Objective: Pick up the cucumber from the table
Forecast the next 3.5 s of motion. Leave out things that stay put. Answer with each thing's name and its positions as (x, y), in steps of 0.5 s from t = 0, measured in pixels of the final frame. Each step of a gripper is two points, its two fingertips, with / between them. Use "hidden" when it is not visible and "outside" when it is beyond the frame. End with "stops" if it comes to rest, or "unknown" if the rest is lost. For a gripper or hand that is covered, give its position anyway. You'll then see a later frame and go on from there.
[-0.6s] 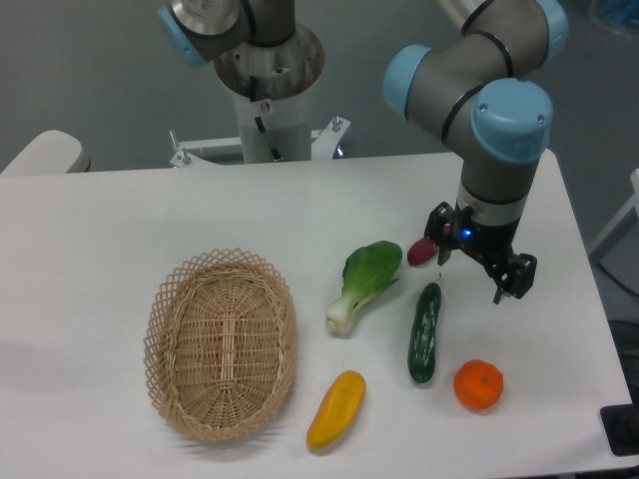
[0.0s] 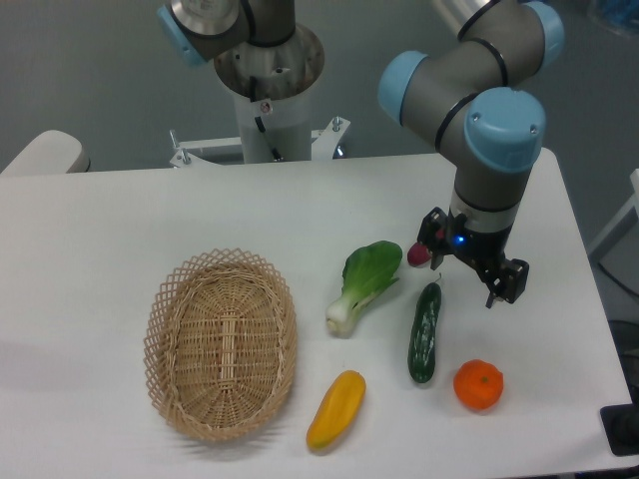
dark green cucumber: (424, 332) (424, 332) (424, 332) (424, 332) (424, 332) (429, 335) (429, 334) (407, 325)
gripper: (489, 301)/(439, 266) (461, 318)/(405, 296) (452, 334)/(398, 318) (460, 335)/(408, 321) (450, 332)/(399, 318) (432, 332)/(423, 329) (451, 332)/(440, 328) (391, 319)/(377, 312)

